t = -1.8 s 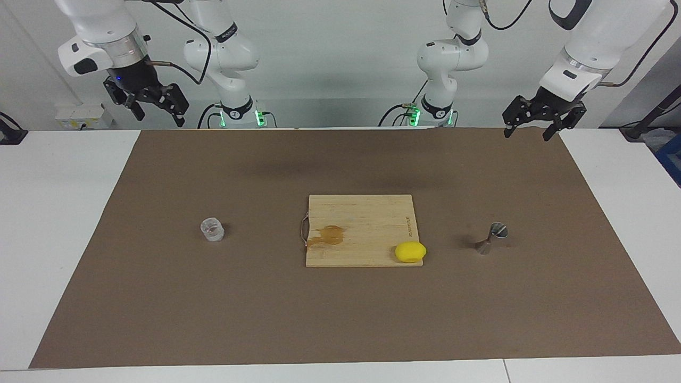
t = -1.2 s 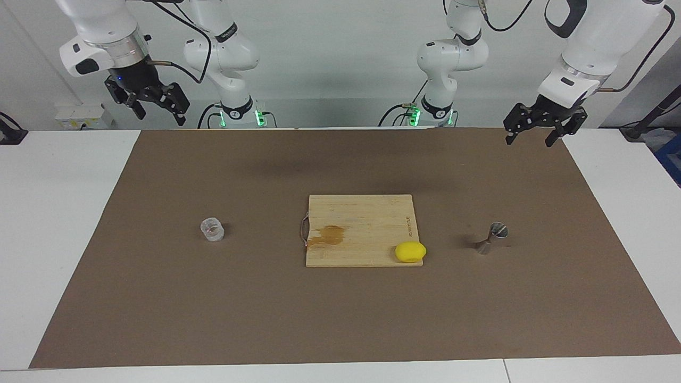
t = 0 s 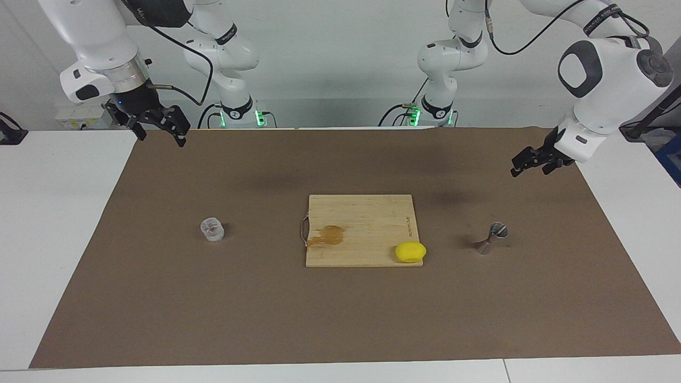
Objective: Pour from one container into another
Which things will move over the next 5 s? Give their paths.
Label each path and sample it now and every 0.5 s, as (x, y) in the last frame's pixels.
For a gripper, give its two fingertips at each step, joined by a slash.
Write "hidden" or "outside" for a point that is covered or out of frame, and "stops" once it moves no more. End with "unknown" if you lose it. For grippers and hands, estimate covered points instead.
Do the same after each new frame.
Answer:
robot's left gripper: (516, 174)/(544, 172) (523, 192)/(538, 179) (524, 213)/(522, 190) (543, 234)/(524, 207) (527, 239)/(507, 212) (519, 243)/(499, 216) (513, 246)/(494, 220) (509, 245)/(493, 222) (508, 245)/(492, 222) stops

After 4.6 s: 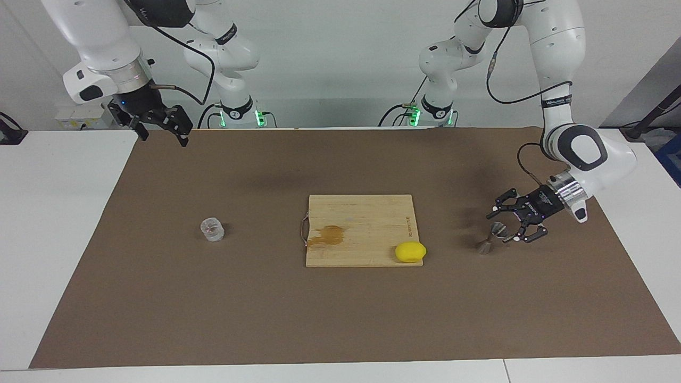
metal jigger: (492, 238) (491, 238) (489, 234) (487, 233) (487, 232) (477, 227) (447, 220) (404, 221) (364, 216) (339, 210) (329, 216)
robot's left gripper: (506, 242)/(490, 220) (504, 241)/(489, 221) (498, 238)/(489, 225) (497, 237)/(488, 224) (498, 237)/(489, 224) (494, 231)/(485, 218) (457, 225)/(448, 211) (413, 224)/(404, 212) (371, 218)/(362, 207) (340, 208)/(332, 197) (332, 222)/(323, 211)

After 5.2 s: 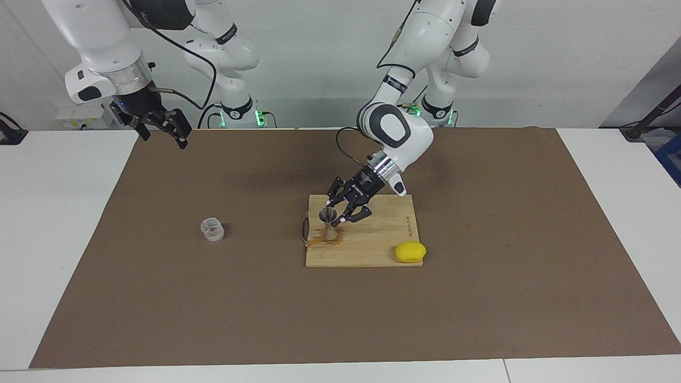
robot's left gripper: (333, 227)/(324, 216) (335, 230)/(326, 219) (338, 232)/(327, 219) (345, 234)/(325, 212) (347, 216)/(327, 195) (360, 215)/(342, 194) (385, 216)/(377, 196) (419, 213)/(425, 197) (440, 213)/(457, 200) (474, 197)/(503, 194) (503, 170)/(536, 173)
robot's right gripper: (148, 138)/(183, 146) (153, 151)/(185, 163) (162, 176)/(186, 194) (174, 196)/(187, 220) (184, 203)/(190, 228) (190, 207)/(192, 232) (192, 215)/(192, 240) (203, 219)/(202, 244) (211, 221)/(210, 246) stops

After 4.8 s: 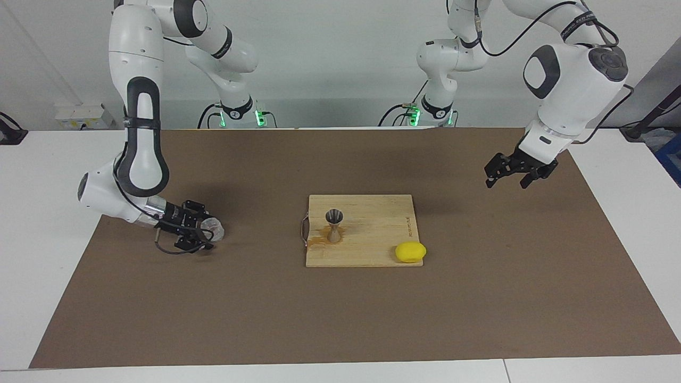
small clear glass: (212, 229) (212, 229) (212, 229) (213, 229) (224, 227) (249, 223) (278, 219) (300, 215) (312, 213) stops
robot's left gripper: (491, 185)/(523, 185) (506, 149)/(542, 151) (503, 139)/(538, 140) (509, 134)/(544, 135) (512, 128)/(548, 129) (508, 132)/(543, 133) (515, 137)/(551, 138) stops
robot's right gripper: (215, 222)/(212, 246) (216, 222)/(213, 247) (219, 223)/(215, 247) (221, 228)/(218, 241) (229, 227)/(225, 241) (254, 223)/(251, 238) (281, 218)/(280, 234) (299, 215)/(299, 230) (309, 213)/(310, 227) stops

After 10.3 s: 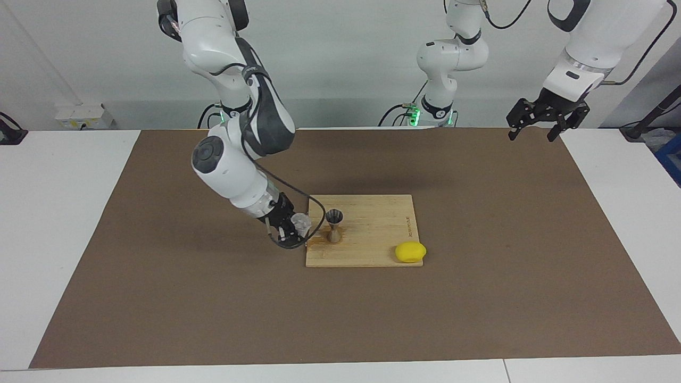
small clear glass: (300, 223) (259, 227) (235, 227) (217, 228) stops
robot's right gripper: (298, 226)/(301, 241) (264, 227)/(264, 242) (239, 227)/(239, 241) (223, 226)/(223, 239) (207, 220)/(204, 245) (178, 214)/(182, 236) (178, 211)/(199, 222) (185, 196)/(216, 203) (157, 149)/(193, 156) (153, 139)/(190, 146) (161, 142)/(199, 147)

